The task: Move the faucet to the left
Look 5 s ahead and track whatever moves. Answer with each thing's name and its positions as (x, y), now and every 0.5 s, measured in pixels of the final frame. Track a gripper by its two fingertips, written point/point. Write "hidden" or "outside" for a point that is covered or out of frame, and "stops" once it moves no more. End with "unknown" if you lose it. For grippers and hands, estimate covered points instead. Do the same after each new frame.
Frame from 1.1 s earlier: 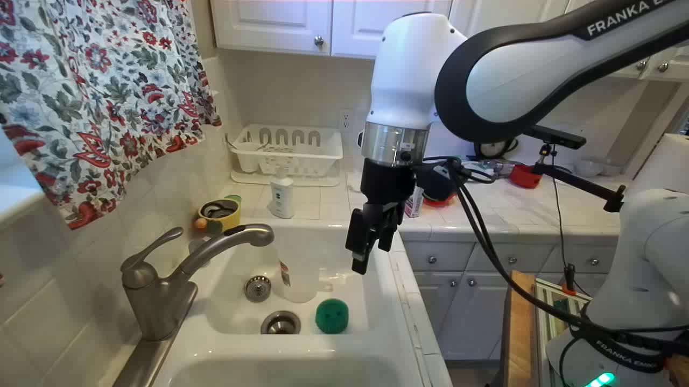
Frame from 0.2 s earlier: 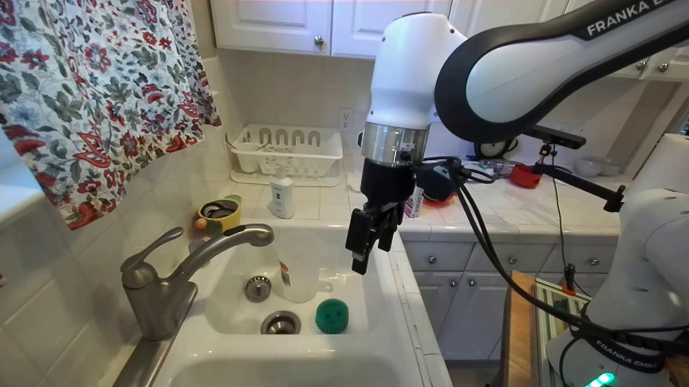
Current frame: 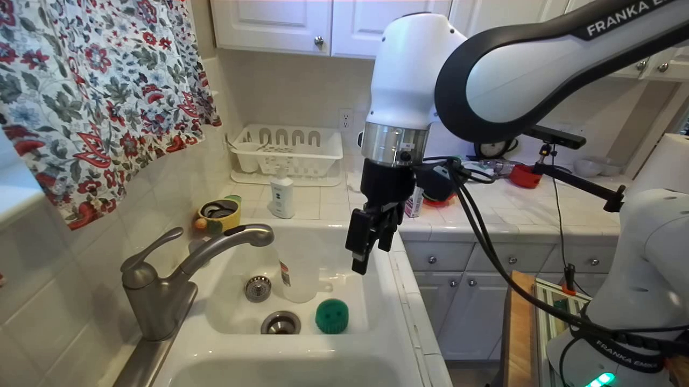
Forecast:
gripper: (383, 249)/(359, 269) (361, 242)/(337, 260) (303, 208)/(272, 219) (270, 211)/(241, 220) (234, 213)/(223, 216) (238, 210)/(238, 211) (247, 230)/(247, 230) (272, 229)/(271, 230) (294, 247)/(293, 247) (266, 222)/(266, 222) (242, 228)/(241, 228)

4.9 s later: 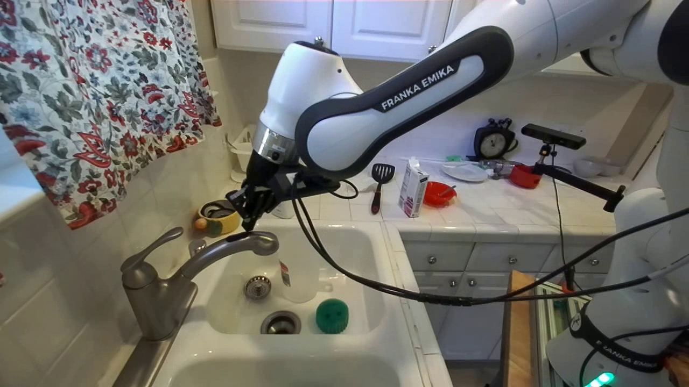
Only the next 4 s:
brushed metal faucet spout: (219, 252) (219, 254) (220, 257) (219, 270) (213, 289) (204, 305) stops
gripper: (247, 227)/(247, 227) (239, 234)/(239, 234) (252, 241)/(252, 241) (255, 263)/(255, 263) (253, 288)/(252, 288) (252, 315)/(252, 315) (255, 323)/(255, 323) (277, 243)/(271, 248) (324, 178)/(304, 193)

